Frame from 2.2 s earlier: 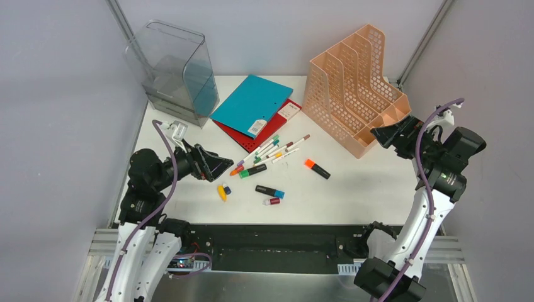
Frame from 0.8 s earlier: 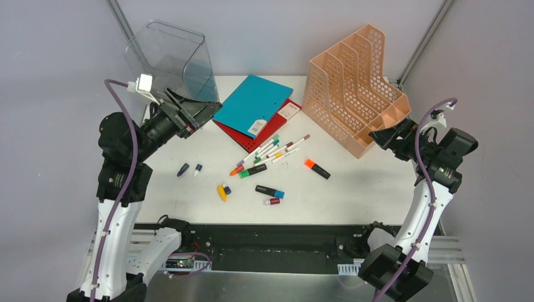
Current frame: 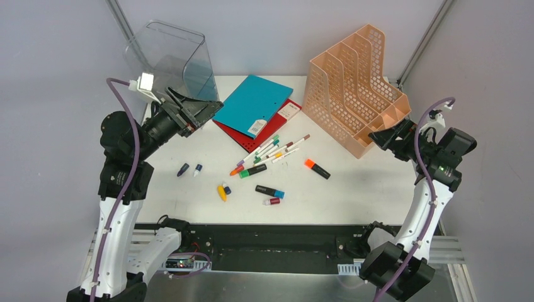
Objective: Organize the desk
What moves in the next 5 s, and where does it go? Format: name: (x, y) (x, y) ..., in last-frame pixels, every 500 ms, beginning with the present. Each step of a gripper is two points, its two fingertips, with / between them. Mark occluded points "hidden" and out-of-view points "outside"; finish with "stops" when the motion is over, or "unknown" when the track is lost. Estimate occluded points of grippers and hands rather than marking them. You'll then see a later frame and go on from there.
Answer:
robot's left gripper: (214, 111)/(221, 102) (223, 136)/(236, 135) (248, 152)/(265, 156) (251, 140)/(271, 147) (242, 145)/(261, 142) (248, 138)/(255, 132) (251, 138)/(254, 134) (251, 135)/(252, 133) (248, 136)/(249, 132) stops
robot's right gripper: (370, 134)/(385, 141) (354, 145)/(366, 142) (343, 165)/(353, 154) (342, 167)/(354, 156) (339, 169)/(351, 158) stops

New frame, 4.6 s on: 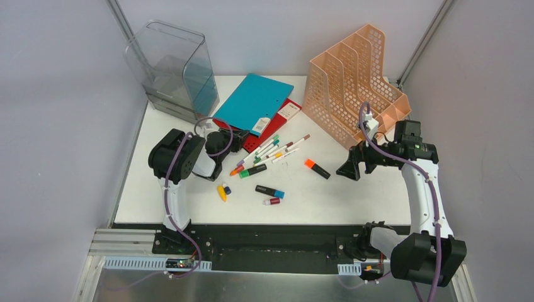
teal folder: (254, 103) (254, 103) (254, 103) (254, 103) (255, 103) (255, 103) (254, 105) (253, 107) (251, 109) (251, 115) (250, 119)
robot's left gripper: (247, 132)/(248, 130) (248, 132)/(248, 128) (249, 132)/(250, 128) (250, 132)/(250, 129) (252, 129)/(252, 127) (252, 128)/(253, 126) (254, 125)/(254, 125) (251, 126)/(251, 126) (249, 130)/(249, 130) (247, 137)/(247, 137) (251, 143)/(251, 143)
robot's right gripper: (337, 171)/(349, 159) (336, 172)/(349, 160) (336, 173)/(348, 160) (335, 173)/(347, 160) (335, 173)/(347, 161) (335, 174)/(347, 161) (330, 175)/(341, 162) (321, 164)/(330, 157) (282, 138)/(295, 137) (268, 131)/(283, 138) (264, 127)/(277, 137)

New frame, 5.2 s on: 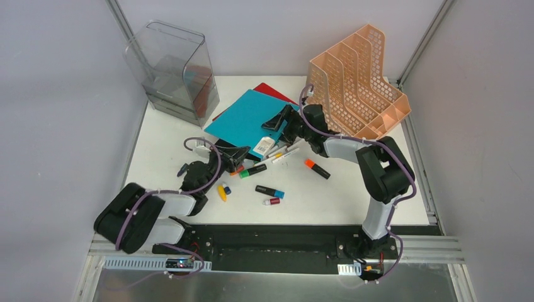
teal folder: (249, 121) (248, 117) (252, 107) (283, 80) (325, 68) (361, 74) (375, 77) (372, 77) (362, 75) (370, 73) (363, 67)
robot's left gripper: (249, 147)/(249, 147) (244, 154)/(244, 154) (250, 163)/(255, 157) (247, 159)/(255, 164) (249, 160)/(258, 166) (251, 159)/(260, 165) (245, 160)/(257, 165) (242, 161)/(255, 167) stops
robot's right gripper: (263, 125)/(272, 134) (261, 119)/(262, 121) (266, 118)/(267, 119) (294, 92)/(295, 92) (349, 92)/(349, 90) (376, 97)/(377, 95) (390, 91)/(393, 90) (377, 94)/(380, 92) (372, 89)/(375, 87) (382, 89)/(386, 87) (371, 77)/(374, 75)

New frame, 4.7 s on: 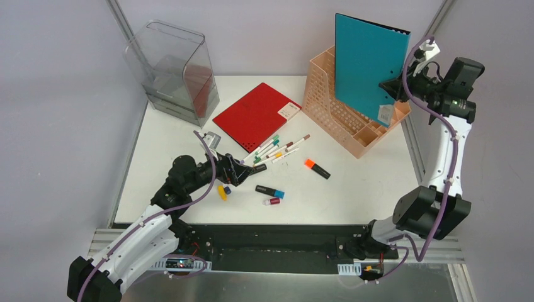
teal folder: (370, 68) (356, 66) (354, 70) (351, 79) (349, 86) (346, 89) stops
robot's left gripper: (240, 161)/(253, 168) (241, 161)/(254, 167) (242, 160)/(255, 166) (242, 160)/(255, 166) (242, 160)/(255, 166) (242, 161)/(255, 166) (242, 163)/(256, 167) (242, 162)/(257, 162) (241, 161)/(256, 156) (243, 155)/(250, 146) (249, 150)/(251, 145)
robot's right gripper: (380, 83)/(383, 81) (366, 79)/(369, 77) (361, 85)/(363, 83) (356, 96)/(358, 94) (354, 101)/(359, 97) (354, 108)/(369, 97) (360, 121)/(378, 110) (350, 135)/(365, 125) (344, 146)/(356, 138) stops

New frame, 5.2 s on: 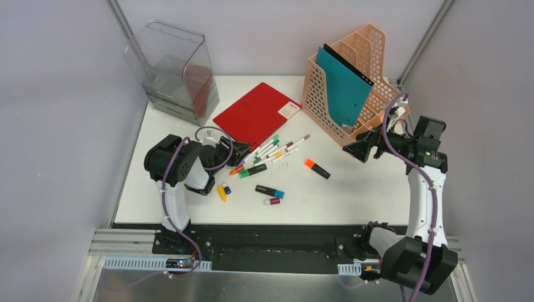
red folder: (257, 117) (258, 115) (257, 116) (253, 119) (250, 123) (248, 125) (247, 127) (245, 128) (247, 132) (251, 127) (270, 105)
robot's left gripper: (248, 150)/(250, 145) (248, 145)/(248, 145) (247, 139)/(247, 139) (243, 142)/(243, 142) (242, 144)/(242, 144) (243, 149)/(243, 149) (242, 154)/(242, 154) (244, 161)/(244, 161) (247, 169)/(248, 166) (245, 173)/(249, 168) (244, 164)/(250, 164)
robot's right gripper: (343, 147)/(355, 137) (343, 147)/(354, 137) (336, 149)/(344, 139) (298, 143)/(307, 142) (270, 129)/(282, 137) (266, 132)/(277, 145) (264, 126)/(272, 137) (266, 124)/(269, 129) (266, 126)/(267, 128) (271, 121)/(273, 123) (297, 101)/(298, 102)

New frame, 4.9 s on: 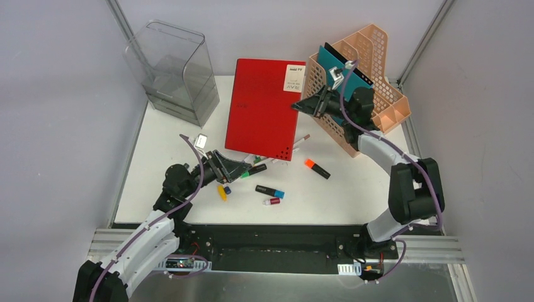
red folder: (265, 108) (304, 78) (364, 46) (387, 38) (410, 31) (417, 39) (404, 61) (389, 70) (384, 78) (382, 79) (381, 83)
robot's right gripper: (292, 105)/(293, 105) (335, 81)/(335, 81) (392, 54)/(392, 54) (443, 17)/(445, 17) (449, 24)/(451, 25) (439, 42)/(442, 42) (420, 60)/(423, 60) (408, 64)/(411, 63) (401, 73)/(405, 71) (392, 66)/(402, 61) (381, 67)/(388, 65)

